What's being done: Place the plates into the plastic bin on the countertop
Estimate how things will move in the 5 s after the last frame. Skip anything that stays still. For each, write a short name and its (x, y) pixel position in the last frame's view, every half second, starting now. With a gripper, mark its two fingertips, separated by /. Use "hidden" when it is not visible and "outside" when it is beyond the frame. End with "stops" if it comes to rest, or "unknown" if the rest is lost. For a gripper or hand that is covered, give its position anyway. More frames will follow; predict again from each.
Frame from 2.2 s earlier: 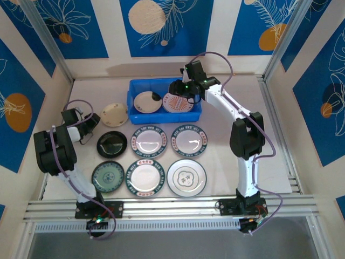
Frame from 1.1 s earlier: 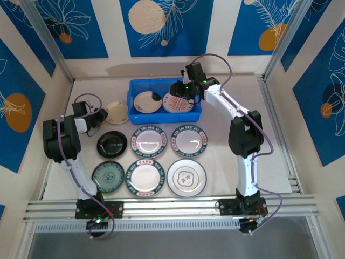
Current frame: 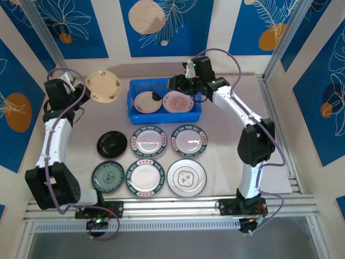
cream floral plate: (103, 86) (140, 92) (152, 96) (153, 97) (152, 96) (149, 93) (149, 99) stops
robot's left gripper: (88, 90)/(88, 89) (128, 90)/(129, 90) (138, 93)/(138, 93) (139, 94)/(139, 94) (125, 98)/(139, 92) (114, 110)/(129, 104) (113, 112)/(129, 107) (113, 114)/(128, 108) (113, 113)/(129, 107) (114, 113)/(129, 107) (116, 111)/(130, 106)
robot's right gripper: (169, 85)/(175, 87) (165, 89)/(171, 91) (170, 88)/(176, 89) (167, 94)/(170, 94) (166, 91)/(167, 91) (161, 90)/(161, 90) (161, 97)/(162, 97) (159, 99)/(159, 99) (157, 98)/(162, 99) (158, 99)/(163, 100) (161, 94)/(167, 94)

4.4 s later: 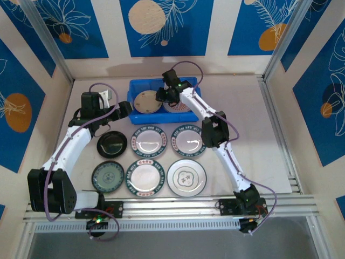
white plate with flower emblem: (187, 178) (187, 178) (187, 178) (187, 178) (187, 178) (187, 178) (186, 177) (184, 175) (186, 174) (184, 158) (176, 129)
robot's left gripper: (114, 113)/(129, 107) (115, 113)/(130, 107) (117, 114)/(131, 108) (120, 114)/(134, 109) (123, 116)/(137, 112) (123, 117)/(137, 113) (124, 117)/(138, 113) (124, 117)/(138, 113) (124, 117)/(138, 112) (125, 114)/(138, 110) (130, 111)/(142, 108)
robot's right gripper: (158, 99)/(164, 99) (160, 99)/(165, 99) (179, 85)/(187, 85) (205, 147)/(213, 149) (208, 174)/(217, 177) (205, 177)/(213, 181) (202, 178)/(208, 181) (202, 178)/(205, 180) (203, 175)/(203, 175) (207, 165)/(207, 165) (194, 131)/(194, 131)

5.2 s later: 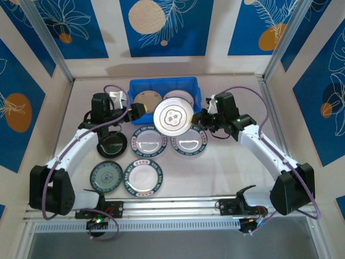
white plate with flower emblem: (174, 117) (167, 108) (167, 104) (167, 98) (168, 89) (167, 88) (168, 89) (171, 90) (176, 93) (178, 96) (177, 99)
robot's left gripper: (136, 111)/(146, 109) (147, 108)/(150, 106) (150, 106)/(150, 106) (141, 111)/(151, 106) (135, 111)/(148, 107) (144, 102)/(151, 98) (151, 91)/(151, 91) (159, 92)/(159, 92) (164, 97)/(164, 97) (165, 98)/(165, 97) (163, 98)/(170, 95)
robot's right gripper: (192, 121)/(192, 121) (184, 112)/(184, 112) (183, 109)/(184, 110) (184, 94)/(184, 94) (184, 81)/(184, 81) (183, 91)/(183, 91) (182, 88)/(184, 89) (204, 79)/(213, 86) (208, 83)/(215, 91) stops

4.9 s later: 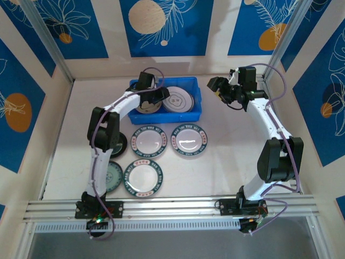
robot's left gripper: (163, 99)/(169, 96) (162, 96)/(173, 93) (163, 94)/(174, 92) (161, 95)/(176, 93) (161, 89)/(177, 87) (159, 100)/(175, 100) (160, 132)/(173, 132) (165, 135)/(177, 133) (165, 136)/(178, 134) stops
robot's right gripper: (209, 85)/(216, 93) (205, 87)/(213, 94) (206, 89)/(214, 95) (206, 96)/(216, 102) (209, 118)/(218, 124) (212, 133)/(218, 138) (211, 142)/(214, 144) (206, 146)/(209, 148) (203, 145)/(206, 147) (202, 145)/(205, 146) (203, 144)/(203, 144)

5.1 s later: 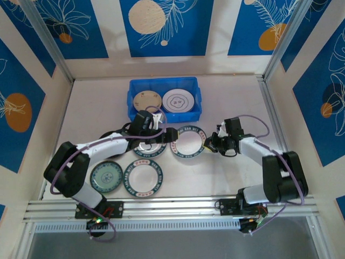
white plate with green lettered rim: (188, 141) (188, 139) (186, 135) (178, 118) (174, 102) (176, 98) (177, 96) (178, 97) (178, 99) stops
robot's left gripper: (165, 137)/(178, 136) (166, 130)/(175, 128) (171, 129)/(171, 129) (161, 121)/(162, 121) (160, 93)/(160, 93) (162, 92)/(162, 92) (164, 94)/(164, 93) (165, 95)/(166, 95) (161, 92)/(168, 88) (163, 97)/(170, 93) (162, 93)/(172, 89)
robot's right gripper: (204, 145)/(204, 146) (205, 143)/(205, 143) (203, 140)/(204, 140) (204, 129)/(208, 133) (211, 125)/(215, 130) (211, 125)/(214, 130) (209, 126)/(213, 130) (207, 126)/(211, 131) (205, 125)/(209, 129) (204, 126)/(208, 130) (202, 126)/(206, 130)

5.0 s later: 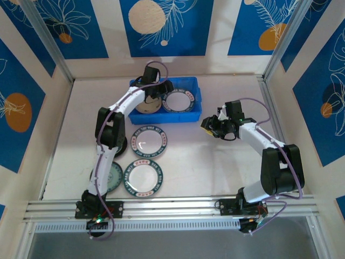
black plate: (112, 144) (112, 144) (112, 144) (112, 144) (112, 144) (112, 144) (112, 144) (112, 142) (111, 139) (106, 132) (99, 106)
robot's left gripper: (162, 93)/(172, 89) (154, 88)/(168, 85) (123, 107)/(137, 102) (99, 136)/(109, 127) (93, 150)/(101, 141) (98, 154)/(104, 147) (99, 153)/(102, 148) (100, 152)/(101, 149) (99, 146)/(100, 145) (94, 140)/(95, 139) (85, 115)/(86, 114)
robot's right gripper: (202, 126)/(206, 130) (196, 126)/(201, 129) (186, 123)/(191, 126) (181, 129)/(186, 131) (179, 129)/(184, 131) (179, 128)/(183, 131) (179, 129)/(183, 131) (179, 127)/(182, 129) (179, 128)/(182, 129) (179, 127)/(182, 129) (180, 115)/(184, 117)

